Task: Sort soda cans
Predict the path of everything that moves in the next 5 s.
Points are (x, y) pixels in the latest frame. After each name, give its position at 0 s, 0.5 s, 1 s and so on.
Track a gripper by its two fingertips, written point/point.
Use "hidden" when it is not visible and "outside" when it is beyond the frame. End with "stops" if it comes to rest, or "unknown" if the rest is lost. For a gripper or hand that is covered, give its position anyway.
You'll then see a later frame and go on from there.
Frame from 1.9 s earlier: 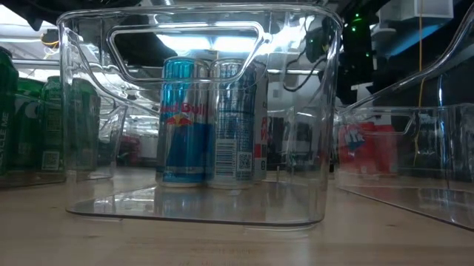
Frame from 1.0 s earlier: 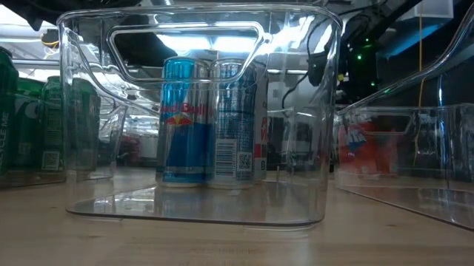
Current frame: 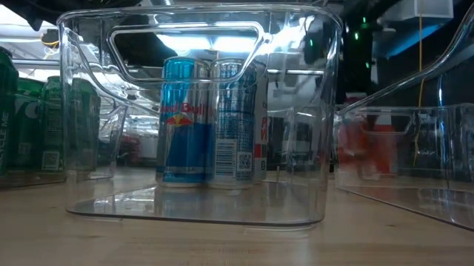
red Fanta can: (355, 124) (353, 58) (401, 18) (432, 61) (442, 121) (442, 133) stops
robot's right gripper: (357, 127)/(337, 125) (355, 64)/(328, 64) (411, 15)/(362, 28) (448, 59)/(382, 71) (462, 125)/(394, 127) (466, 132)/(382, 131) (413, 62)/(353, 62) (342, 41)/(309, 32) (346, 67)/(322, 64) (344, 98)/(326, 96) (344, 105)/(327, 103)

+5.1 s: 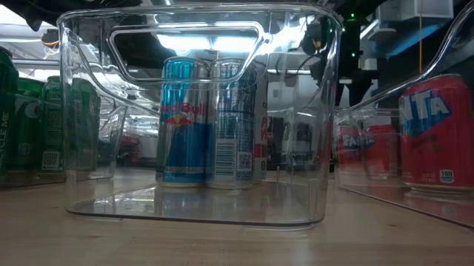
red Fanta can: (349, 149) (349, 149) (349, 149) (346, 148) (340, 135) (321, 82) (335, 50) (365, 39) (376, 69) (374, 99) (371, 131)
robot's right gripper: (344, 108)/(328, 105) (348, 125)/(334, 122) (343, 133)/(330, 130) (343, 150)/(331, 149) (342, 133)/(327, 133) (320, 85)/(302, 84) (342, 41)/(309, 45) (377, 34)/(325, 41) (393, 67)/(337, 73) (387, 102)/(331, 104) (390, 122)/(323, 122)

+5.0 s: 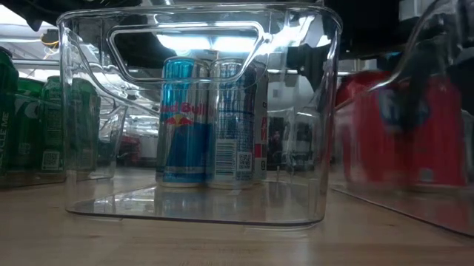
robot's right gripper: (390, 122)/(323, 122) (384, 87)/(315, 90) (345, 58)/(306, 55) (357, 86)/(330, 82) (371, 101)/(350, 96) (367, 104)/(351, 100) (384, 119)/(367, 116) (381, 128)/(364, 124) (383, 140)/(366, 135) (384, 144)/(367, 139) (379, 144)/(364, 139)

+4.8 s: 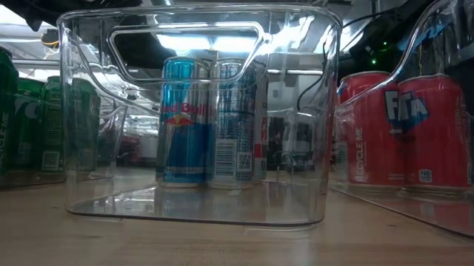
red Fanta can: hidden hidden hidden hidden hidden hidden (390, 30) (423, 63) (454, 95) (471, 125) (471, 125)
robot's right gripper: (380, 144)/(364, 139) (380, 143)/(364, 139) (370, 118)/(356, 113) (349, 79)/(333, 75) (353, 48)/(328, 47) (372, 21)/(334, 26) outside outside/(406, 29) outside/(399, 76) outside/(403, 104) outside/(390, 54)

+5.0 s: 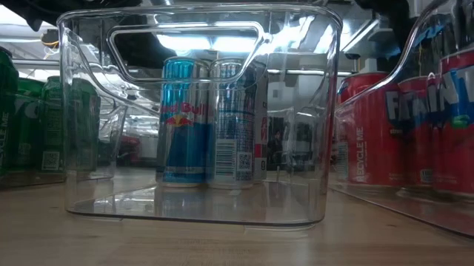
robot's right gripper: outside/(392, 58) (372, 63)/(324, 62) (361, 88)/(333, 87) (365, 100)/(344, 98) (362, 105)/(346, 102) (374, 121)/(358, 119) (369, 125)/(355, 122) (370, 137)/(356, 135) (374, 147)/(360, 147) (376, 141)/(362, 141) (363, 114)/(347, 115)

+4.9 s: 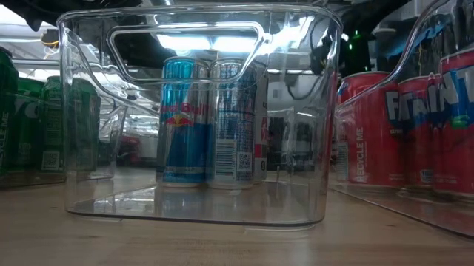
red Fanta can: hidden hidden (324, 40) (341, 10) (369, 17) (395, 47) (405, 85) (399, 120) stops
robot's right gripper: (366, 122)/(350, 122) (342, 82)/(324, 82) (334, 42)/(309, 43) outside outside/(327, 13) (425, 38)/(353, 54) (418, 73)/(346, 84) (421, 90)/(326, 99) (436, 53)/(341, 72) (368, 26)/(305, 32) (323, 15)/(283, 3)

